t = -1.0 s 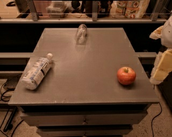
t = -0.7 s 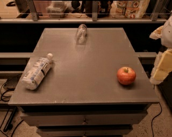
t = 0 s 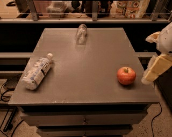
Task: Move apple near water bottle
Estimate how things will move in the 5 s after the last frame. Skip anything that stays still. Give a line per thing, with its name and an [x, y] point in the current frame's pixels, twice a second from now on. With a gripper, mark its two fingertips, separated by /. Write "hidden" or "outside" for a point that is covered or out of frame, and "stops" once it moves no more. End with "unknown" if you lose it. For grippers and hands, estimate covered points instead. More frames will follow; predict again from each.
red apple: [126, 76] [126, 76] [126, 76] [126, 76] [126, 75] [126, 67] [124, 62] [119, 60] [105, 56] [93, 50] [88, 40]
robot gripper with yellow fingers: [144, 82]/[146, 40] [136, 85]/[139, 47] [130, 89]/[134, 54] [127, 91]/[128, 60] [122, 85]/[123, 68] [121, 76]/[122, 61] [120, 70]/[121, 54] [115, 69]/[116, 53] [99, 64]/[102, 50] [89, 57]/[92, 44] [84, 48]/[87, 34]

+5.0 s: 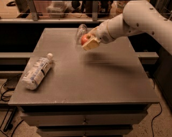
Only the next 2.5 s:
red apple: [88, 40] [90, 37] [91, 36] [91, 37] [91, 37] [90, 38]
robot gripper with yellow fingers: [84, 48]/[87, 34] [86, 44]/[89, 32] [87, 43]/[90, 32] [87, 43]/[90, 32] [87, 44]/[89, 33] [86, 44]/[89, 33]

